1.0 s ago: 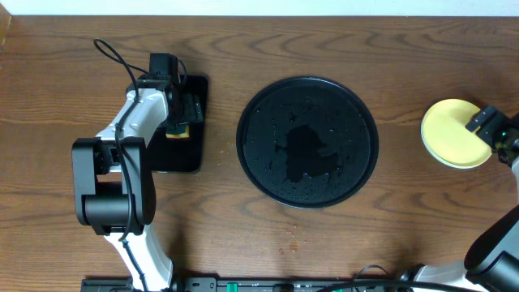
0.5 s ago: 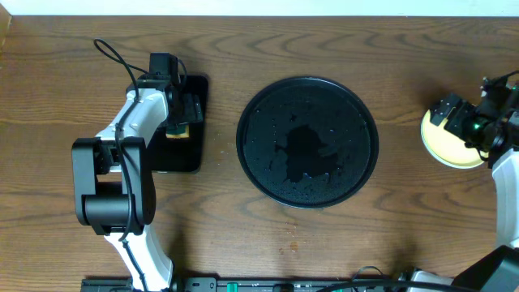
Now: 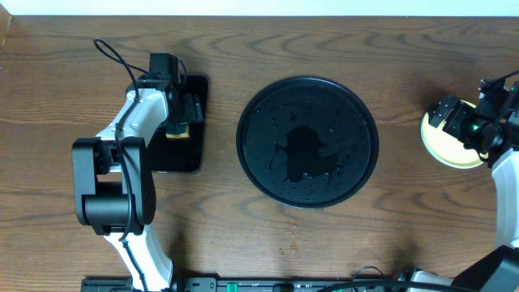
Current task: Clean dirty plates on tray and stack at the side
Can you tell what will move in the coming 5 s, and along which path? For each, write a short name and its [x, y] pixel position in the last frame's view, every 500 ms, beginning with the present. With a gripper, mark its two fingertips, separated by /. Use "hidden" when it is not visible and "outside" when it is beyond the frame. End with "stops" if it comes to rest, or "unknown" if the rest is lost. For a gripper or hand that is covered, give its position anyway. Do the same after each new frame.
robot's left gripper: [165, 119]/[194, 115] [165, 119]/[194, 115] [165, 119]/[194, 115] [165, 119]/[195, 115] [165, 119]/[194, 115] [165, 119]/[194, 115] [165, 119]/[194, 115] [165, 119]/[195, 115] [157, 100]/[189, 96] [105, 71]/[151, 65] [106, 153]/[152, 147]
robot's right gripper: [430, 107]/[464, 126] [434, 107]/[469, 126] [443, 116]/[502, 121] [438, 150]/[500, 148] [412, 155]/[463, 153] [382, 164]/[424, 165] stops

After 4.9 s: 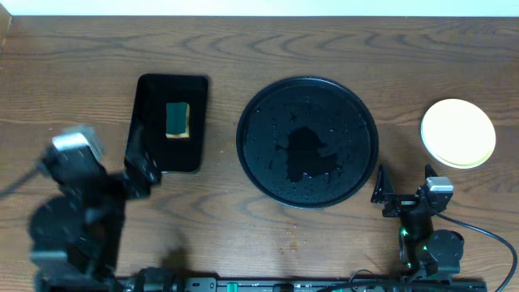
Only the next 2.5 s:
robot's left gripper: [95, 138]/[143, 131] [113, 151]/[158, 149] [139, 156]/[178, 155] [140, 168]/[177, 163] stops

